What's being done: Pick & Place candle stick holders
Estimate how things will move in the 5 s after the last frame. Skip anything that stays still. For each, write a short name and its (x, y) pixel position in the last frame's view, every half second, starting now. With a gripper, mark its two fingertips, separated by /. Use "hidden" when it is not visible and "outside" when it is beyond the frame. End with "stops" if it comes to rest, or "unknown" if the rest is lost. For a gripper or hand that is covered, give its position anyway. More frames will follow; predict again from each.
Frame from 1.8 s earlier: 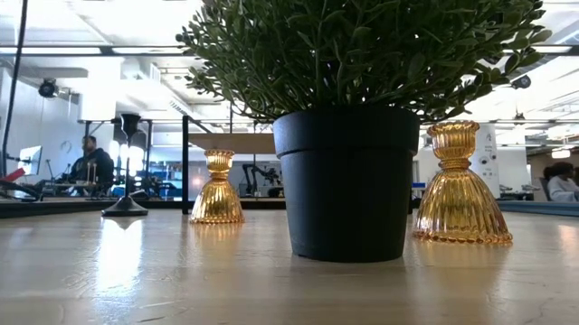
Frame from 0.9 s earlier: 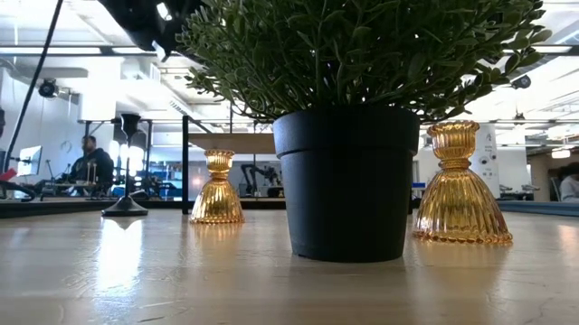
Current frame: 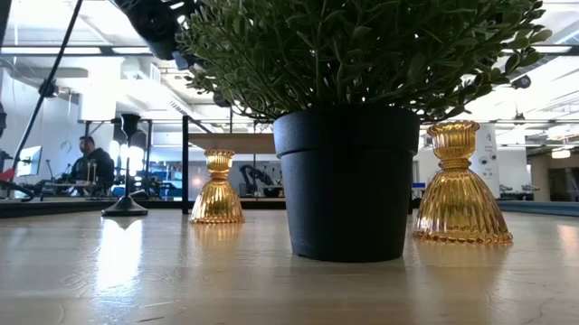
left gripper: (276, 111)/(293, 102) (282, 120)/(299, 112) (284, 125)/(301, 117) (286, 130)/(303, 122) (287, 133)/(304, 125) (289, 136)/(305, 129) (291, 139)/(306, 132) (295, 144)/(309, 137) stops

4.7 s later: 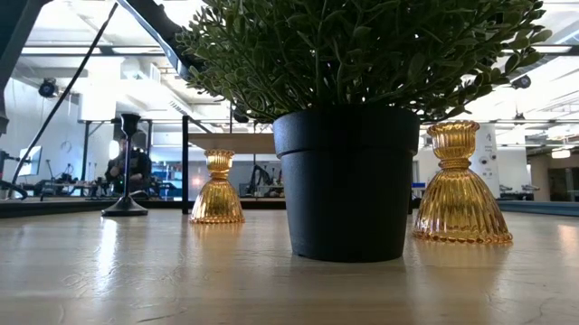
left gripper: (295, 142)/(308, 135) (296, 140)/(310, 133) (297, 138)/(311, 131) (298, 138)/(311, 131) (288, 120)/(302, 112) (272, 90)/(285, 80) (256, 59)/(269, 49) (224, 34)/(236, 21) (184, 25)/(195, 10) (163, 16)/(178, 6) (157, 13)/(174, 5)

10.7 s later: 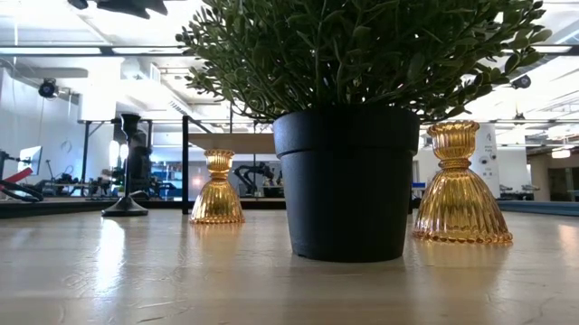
amber ribbed glass candlestick holder: (460, 187) (460, 187) (460, 187) (460, 187) (465, 184) (468, 163) (446, 93) (436, 82) hidden hidden hidden
right gripper: (418, 70)/(449, 70) (432, 104)/(460, 105) (437, 125)/(465, 127) (444, 136)/(471, 138) (453, 136)/(469, 137) (456, 117)/(470, 118) (438, 53)/(450, 54) (429, 48)/(440, 49) (408, 65)/(419, 65) (388, 81)/(398, 82) (381, 88)/(391, 89)

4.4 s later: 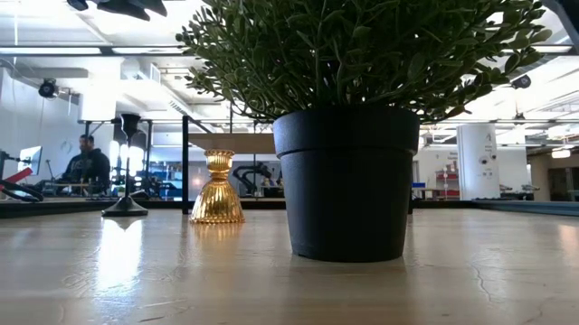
left gripper: (150, 21)/(167, 16) (150, 21)/(167, 16) (150, 21)/(167, 16) (150, 21)/(167, 16) (150, 21)/(167, 16) (150, 21)/(167, 16) (151, 23)/(168, 17) (159, 33)/(171, 26) (176, 62)/(187, 54) (192, 91)/(204, 81) (206, 119)/(218, 109)
right gripper: (389, 79)/(399, 80) (382, 87)/(392, 88) (377, 91)/(389, 92) (375, 90)/(391, 91) (374, 90)/(393, 91) (378, 71)/(399, 72) outside outside outside outside outside

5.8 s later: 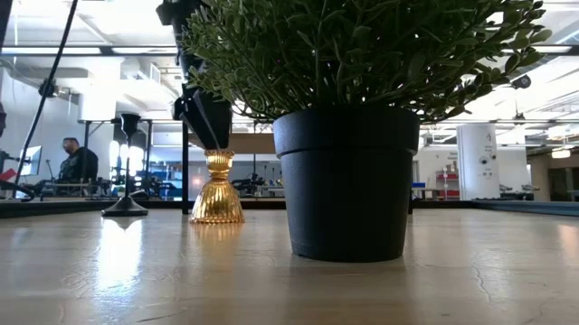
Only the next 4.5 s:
amber ribbed glass candlestick holder: (217, 190) (217, 190) (218, 182) (236, 97) (234, 104) (238, 111) (235, 111) (228, 112) stops
left gripper: (213, 155)/(224, 153) (211, 166)/(220, 161) (214, 152)/(222, 150) (232, 76)/(239, 74) (230, 86)/(237, 85) (235, 94)/(241, 92) (232, 95)/(238, 93) (225, 95)/(231, 93) (222, 97)/(233, 95) (219, 99)/(237, 97)

